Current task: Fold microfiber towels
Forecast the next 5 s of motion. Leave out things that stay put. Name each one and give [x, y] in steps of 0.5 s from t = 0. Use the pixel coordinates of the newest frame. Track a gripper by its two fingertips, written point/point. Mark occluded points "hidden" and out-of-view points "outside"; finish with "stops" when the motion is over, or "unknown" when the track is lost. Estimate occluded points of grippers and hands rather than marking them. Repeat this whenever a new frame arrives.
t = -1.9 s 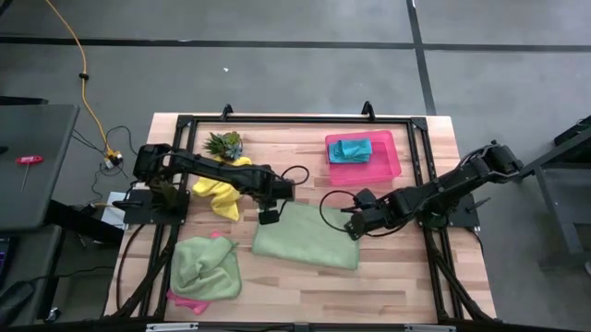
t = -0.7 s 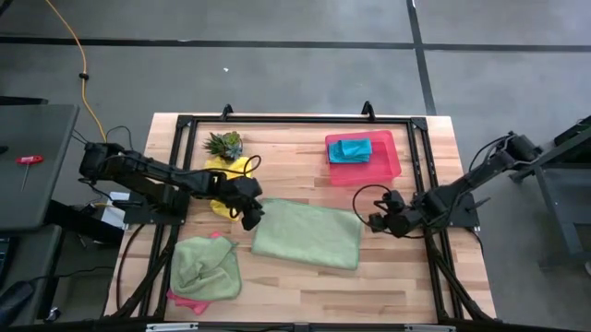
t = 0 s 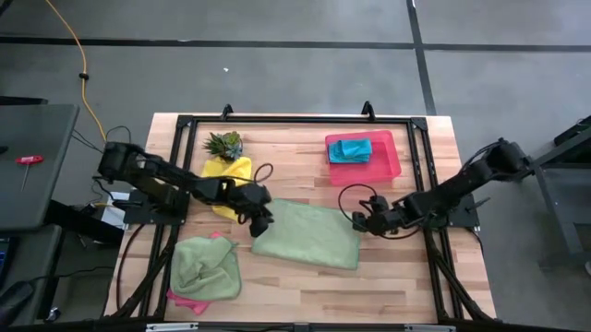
light green microfiber towel: [307, 234] [307, 234] [307, 234] [301, 230] [298, 229] stops
robot's left gripper: [272, 217]/[273, 222] [271, 226]/[272, 231] [271, 227]/[272, 232] [261, 214]/[262, 220] [259, 200]/[261, 205] [254, 193]/[257, 197] [250, 189]/[254, 193] [251, 192]/[256, 195] [254, 192]/[260, 197] [253, 194]/[259, 198] [255, 196]/[255, 196]
robot's right gripper: [353, 228]/[363, 229] [341, 222]/[349, 224] [350, 199]/[358, 199] [362, 200]/[371, 199] [357, 213]/[366, 212] [346, 219]/[356, 222] [340, 219]/[348, 222] [340, 219]/[349, 222] [340, 219]/[349, 222] [340, 220]/[348, 223] [341, 213]/[350, 217]

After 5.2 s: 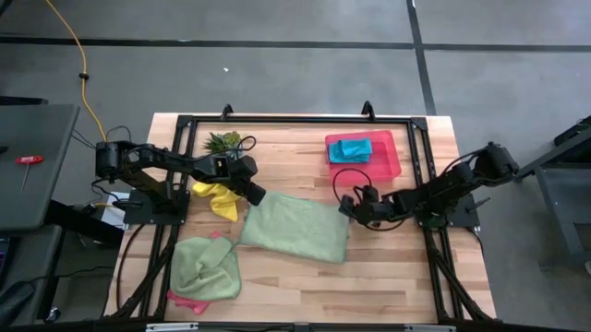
light green microfiber towel: [295, 228] [295, 228] [306, 221] [314, 215] [313, 208] [312, 205] stops
robot's left gripper: [255, 195]/[255, 196] [255, 195]/[255, 195] [263, 193]/[263, 193] [269, 179]/[269, 180] [269, 178]/[269, 178] [267, 172]/[267, 172] [267, 181]/[267, 181] [268, 183]/[268, 183] [267, 199]/[267, 199] [276, 168]/[276, 168] [277, 168]/[278, 170]
robot's right gripper: [341, 209]/[349, 213] [344, 210]/[349, 212] [358, 204]/[358, 204] [363, 195]/[363, 195] [356, 194]/[356, 194] [356, 192]/[356, 192] [360, 199]/[360, 199] [363, 199]/[363, 199] [361, 211]/[361, 211] [360, 208]/[360, 208] [360, 206]/[360, 206]

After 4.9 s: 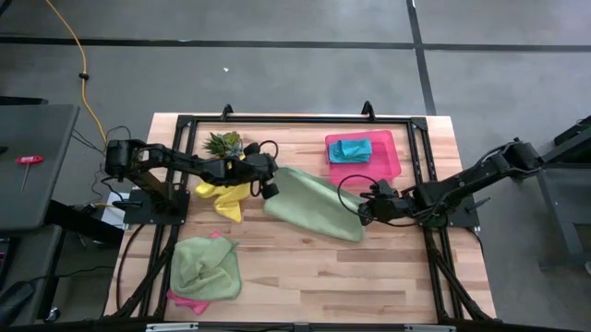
light green microfiber towel: [315, 204] [315, 204] [319, 206] [319, 207] [319, 208] [319, 208] [317, 215] [314, 225] [312, 227] [311, 222] [310, 215]
robot's left gripper: [277, 167]/[277, 169] [275, 169]/[278, 177] [277, 164]/[280, 173] [291, 161]/[295, 169] [291, 164]/[295, 171] [290, 171]/[293, 178] [286, 180]/[286, 181] [276, 195]/[276, 195] [269, 209]/[269, 209] [271, 195]/[271, 196] [274, 191]/[274, 191]
robot's right gripper: [360, 206]/[360, 206] [362, 200]/[362, 200] [370, 202]/[370, 202] [369, 201]/[369, 201] [368, 202]/[368, 202] [368, 202]/[368, 202] [368, 202]/[368, 202] [363, 211]/[363, 211] [358, 214]/[358, 214] [358, 202]/[358, 202] [352, 196]/[352, 196]

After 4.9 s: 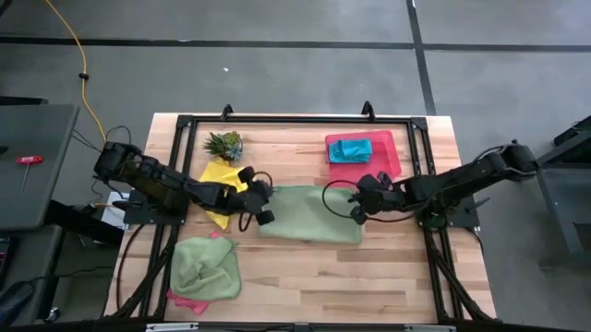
robot's left gripper: [274, 190]/[274, 190] [273, 193]/[273, 194] [277, 210]/[277, 210] [277, 219]/[277, 219] [278, 209]/[278, 209] [278, 192]/[278, 192] [277, 189]/[277, 189] [276, 185]/[277, 187] [269, 171]/[272, 178] [268, 213]/[267, 223] [268, 226]/[266, 235]
robot's right gripper: [353, 195]/[353, 195] [361, 201]/[361, 201] [358, 224]/[358, 224] [360, 231]/[360, 231] [358, 222]/[358, 222] [365, 201]/[365, 201] [364, 199]/[364, 199] [363, 198]/[365, 197] [365, 196]/[375, 190] [357, 235]/[361, 224] [357, 241]/[359, 229]

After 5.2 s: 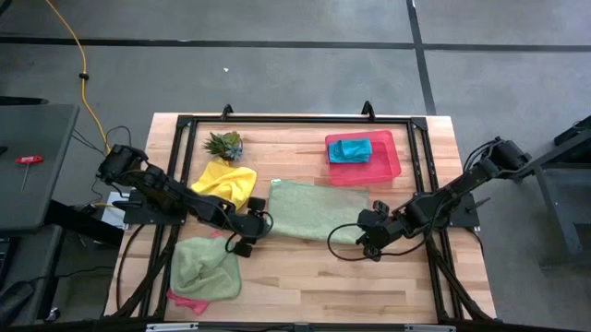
robot's left gripper: [268, 227]/[265, 236] [266, 232]/[263, 241] [266, 231]/[264, 239] [265, 234]/[264, 238] [265, 234]/[264, 238] [265, 235]/[264, 238] [265, 235]/[264, 238] [265, 235]/[264, 238] [266, 235]/[265, 238] [266, 235]/[265, 238] [262, 241]/[261, 242]
robot's right gripper: [357, 240]/[360, 228] [359, 245]/[360, 232] [363, 250]/[361, 237] [361, 247]/[360, 234] [362, 247]/[362, 239] [360, 248]/[361, 241] [361, 249]/[361, 242] [361, 249]/[362, 242] [362, 250]/[361, 243] stops

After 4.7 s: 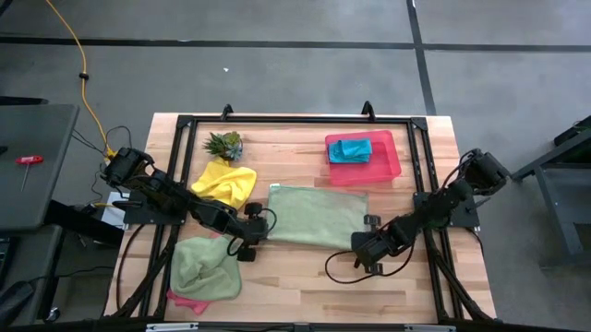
robot's left gripper: [265, 236]/[265, 239] [259, 238]/[259, 239] [267, 212]/[267, 212] [268, 200]/[268, 200] [271, 199]/[271, 200] [271, 195]/[271, 196] [270, 186]/[272, 192] [272, 193]/[275, 203] [272, 202]/[274, 211] [272, 198]/[275, 206] [260, 205]/[266, 208]
robot's right gripper: [362, 248]/[362, 248] [362, 250]/[362, 249] [363, 233]/[363, 233] [365, 219]/[365, 219] [366, 217]/[366, 217] [365, 216]/[365, 216] [364, 213]/[371, 205] [377, 221]/[383, 212] [381, 241]/[389, 234] [367, 230]/[374, 230] [364, 226]/[371, 227]

